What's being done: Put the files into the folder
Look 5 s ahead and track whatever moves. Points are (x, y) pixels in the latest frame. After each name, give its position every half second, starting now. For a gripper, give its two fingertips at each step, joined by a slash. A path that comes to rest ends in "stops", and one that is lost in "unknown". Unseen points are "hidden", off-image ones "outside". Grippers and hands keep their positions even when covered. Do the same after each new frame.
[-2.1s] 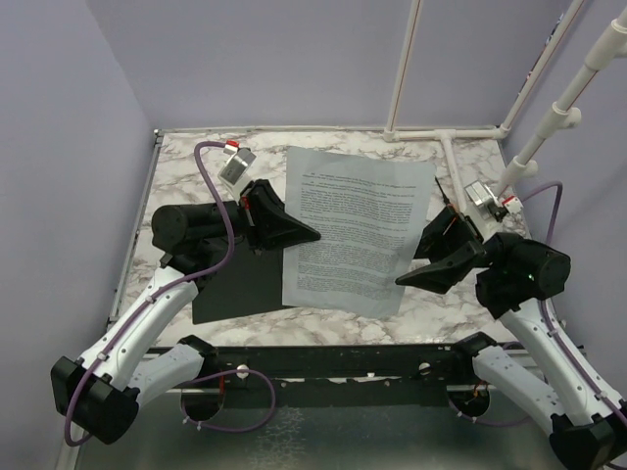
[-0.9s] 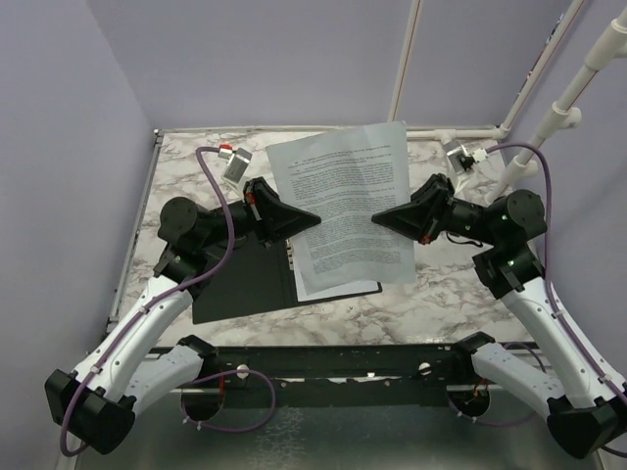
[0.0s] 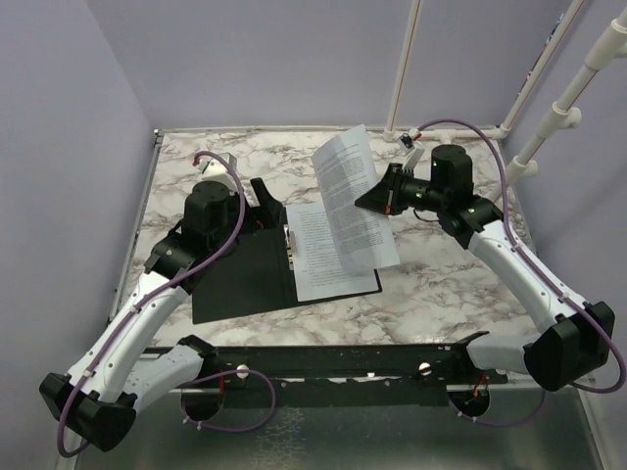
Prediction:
printed paper sheet: (355, 201) (344, 213) (334, 225) (329, 235) (327, 242) (328, 244) (329, 246) stops
robot's left gripper: (247, 209)/(281, 204) (237, 248)/(269, 238) (239, 262)/(269, 249) (241, 266)/(271, 253) (241, 268)/(271, 255) (241, 268)/(271, 256) (241, 269)/(270, 256) (241, 268)/(270, 255) (241, 268)/(270, 255) (241, 265)/(270, 252) (238, 251)/(269, 238)
robot's right gripper: (356, 202)/(356, 202) (344, 205)/(345, 205) (337, 211)/(337, 211) (337, 225)/(337, 225) (338, 231)/(338, 231) (340, 236)/(340, 236) (342, 238)/(342, 238) (342, 238)/(343, 238) (340, 238)/(351, 244) (352, 228)/(373, 234) (340, 209)/(361, 210)

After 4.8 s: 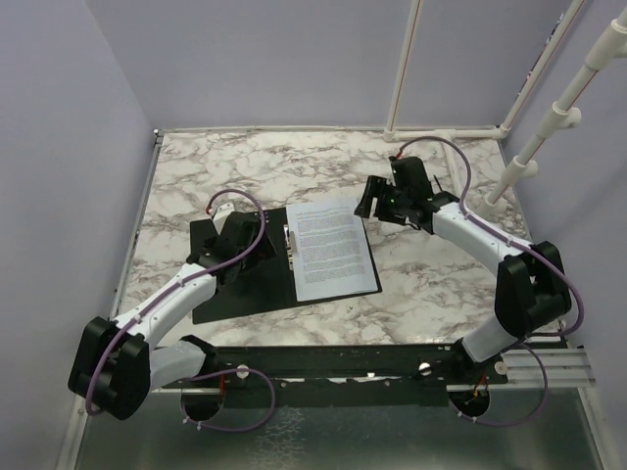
printed paper sheet: (331, 249) (331, 249) (331, 249) (331, 249) (331, 249) (332, 247) (336, 246) (357, 243) (365, 242) stops
grey clip folder with black interior: (282, 258) (282, 258) (282, 258) (282, 258) (282, 258) (283, 260) (288, 260) (309, 254) (317, 257) stops
robot's left gripper: (239, 260)/(269, 247) (233, 241)/(265, 230) (225, 234)/(260, 228) (224, 235)/(259, 229) (224, 235)/(259, 229) (224, 235)/(259, 229) (224, 235)/(259, 229) (227, 237)/(262, 231) (238, 253)/(270, 245) (250, 271)/(278, 260) (252, 269)/(280, 258)
robot's right gripper: (355, 213)/(377, 217) (311, 215)/(330, 214) (292, 233)/(306, 231) (289, 241)/(300, 239) (290, 244)/(297, 243) (293, 246)/(293, 246) (298, 244)/(298, 244) (321, 239)/(322, 239) (328, 244)/(329, 244) (329, 248)/(330, 248) (328, 251)/(331, 250)

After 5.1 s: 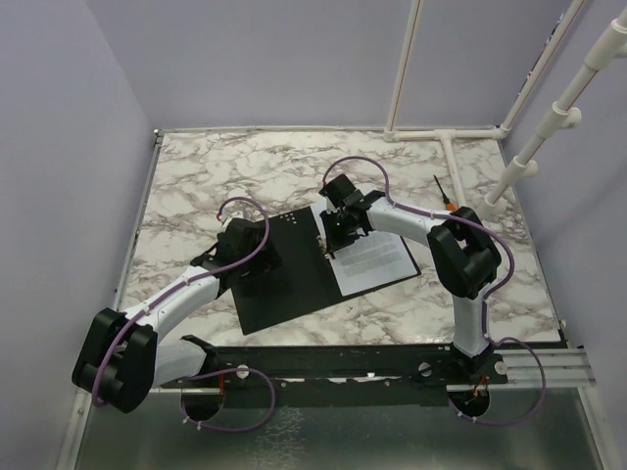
robot's left gripper: (252, 269)/(280, 258) (252, 269)/(280, 258) (252, 272)/(281, 263) (250, 279)/(282, 272) (250, 286)/(283, 282) (249, 289)/(282, 285) (250, 287)/(282, 283) (250, 286)/(282, 282) (250, 286)/(282, 281) (251, 287)/(283, 281) (253, 278)/(286, 273)
robot's right gripper: (328, 251)/(332, 250) (329, 245)/(334, 244) (321, 238)/(327, 236) (314, 240)/(321, 238) (316, 247)/(321, 245) (320, 248)/(321, 247) (328, 258)/(328, 258) (331, 263)/(331, 263) (329, 265)/(330, 265) (325, 263)/(331, 260) (319, 246)/(327, 243)

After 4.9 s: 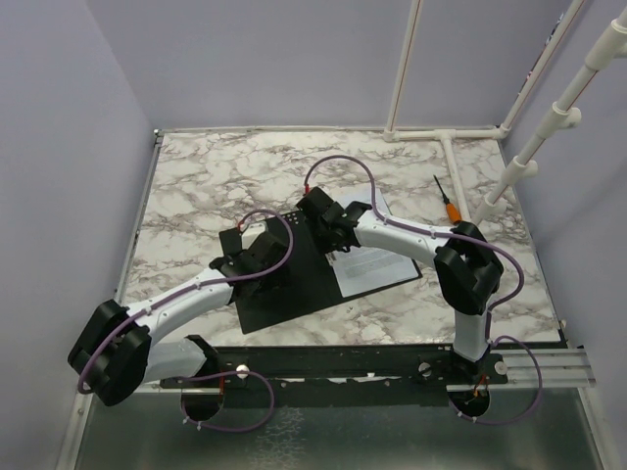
printed paper sheet: (365, 242) (365, 242) (365, 242) (365, 242) (365, 242) (365, 242) (376, 237) (387, 224) (394, 216) (397, 217) (400, 218)
grey clip folder with black interior: (317, 258) (317, 258) (317, 258) (317, 258) (317, 258) (317, 258) (327, 252) (334, 236) (338, 224) stops
robot's left gripper: (253, 283)/(286, 278) (247, 251)/(282, 247) (241, 248)/(277, 247) (241, 248)/(277, 247) (240, 249)/(277, 247) (241, 251)/(277, 248) (231, 255)/(266, 247) (224, 248)/(257, 238) (240, 238)/(270, 229) (259, 240)/(281, 231) (277, 234)/(277, 234)
robot's right gripper: (320, 249)/(328, 246) (320, 246)/(327, 244) (322, 250)/(326, 249) (323, 249)/(325, 249) (321, 248)/(324, 247) (323, 247)/(324, 247) (334, 243)/(334, 243) (345, 222)/(345, 222) (352, 210)/(352, 210) (356, 205)/(356, 205) (361, 216)/(361, 215)

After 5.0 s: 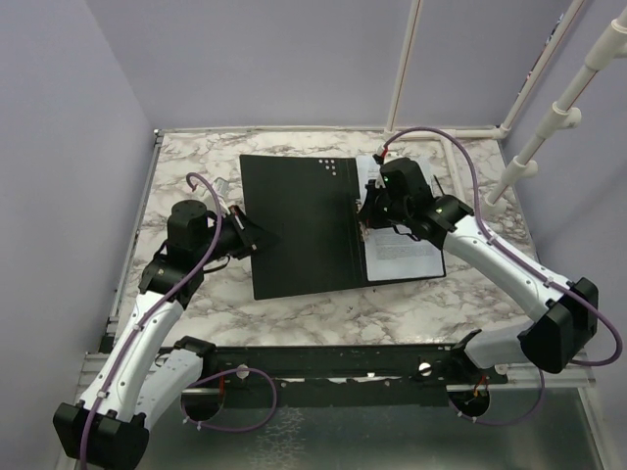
printed paper sheet: (400, 218) (369, 234) (341, 247) (328, 254) (320, 260) (319, 265) (313, 266) (311, 266) (311, 266) hidden hidden
grey clip folder with black interior: (342, 222) (324, 235) (308, 246) (296, 250) (290, 254) (291, 257) (299, 259) (305, 261) (309, 264) stops
robot's left gripper: (277, 234)/(277, 234) (273, 238)/(273, 238) (256, 250)/(256, 250) (243, 247)/(243, 247) (242, 249)/(242, 249) (242, 239)/(255, 237) (261, 224)/(283, 220) (278, 227)/(296, 220) (299, 225)/(314, 217) (293, 223)/(312, 216) (255, 234)/(282, 227)
robot's right gripper: (361, 215)/(361, 215) (350, 223)/(351, 223) (336, 228)/(358, 226) (348, 245)/(377, 243) (344, 259)/(371, 259) (334, 257)/(360, 257) (328, 258)/(352, 260) (337, 256)/(362, 258) (361, 242)/(390, 244) (369, 239)/(400, 242) (366, 242)/(396, 244)

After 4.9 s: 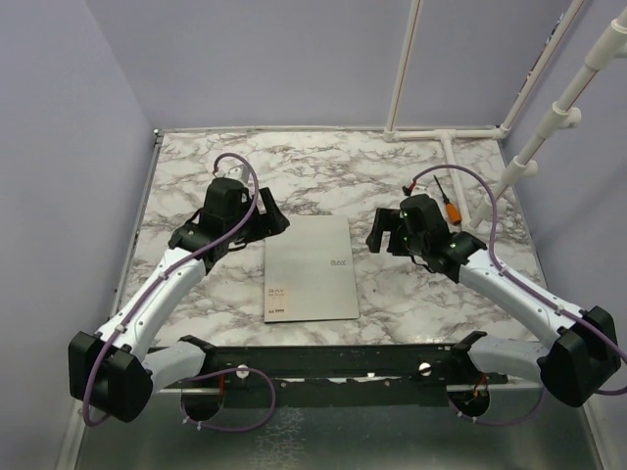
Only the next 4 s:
grey clip folder with black interior: (310, 268) (310, 268) (310, 268) (310, 268) (312, 268) (320, 267) (323, 266) stops
robot's left gripper: (262, 229)/(288, 222) (246, 263)/(269, 256) (248, 269)/(257, 265) (254, 265)/(261, 263) (260, 263)/(267, 260) (269, 260)/(275, 258) (271, 260)/(279, 258) (260, 246)/(281, 241) (241, 216)/(277, 214)
robot's right gripper: (368, 240)/(399, 242) (360, 251)/(385, 251) (366, 257)/(369, 257) (361, 257)/(362, 257) (357, 255)/(357, 255) (364, 254)/(364, 254) (369, 254)/(370, 254) (367, 235)/(384, 234) (373, 220)/(409, 219)

